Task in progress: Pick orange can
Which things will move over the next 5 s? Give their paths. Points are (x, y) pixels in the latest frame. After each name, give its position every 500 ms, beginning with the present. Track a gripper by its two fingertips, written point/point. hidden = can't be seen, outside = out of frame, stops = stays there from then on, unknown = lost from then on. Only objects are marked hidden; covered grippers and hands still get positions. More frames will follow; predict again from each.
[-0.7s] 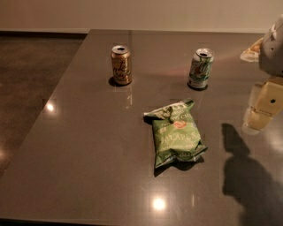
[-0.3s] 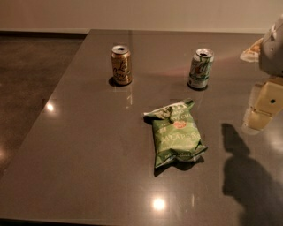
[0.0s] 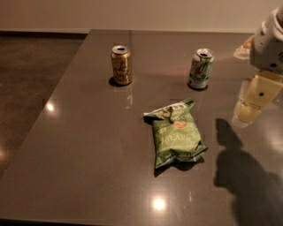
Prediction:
orange LaCroix can: (121, 65) (121, 65) (121, 65) (121, 65) (121, 65) (121, 65) (121, 65) (121, 65) (120, 65) (119, 61) (117, 53)
robot gripper: (239, 124)/(235, 55) (209, 109)/(211, 55) (183, 95)/(191, 53) (160, 83)/(174, 50) (143, 80)/(157, 49) (128, 81)/(140, 50) (117, 80)/(129, 49) (111, 77)/(122, 49) (111, 70)/(119, 51) (111, 63)/(116, 50) (110, 55)/(114, 41)

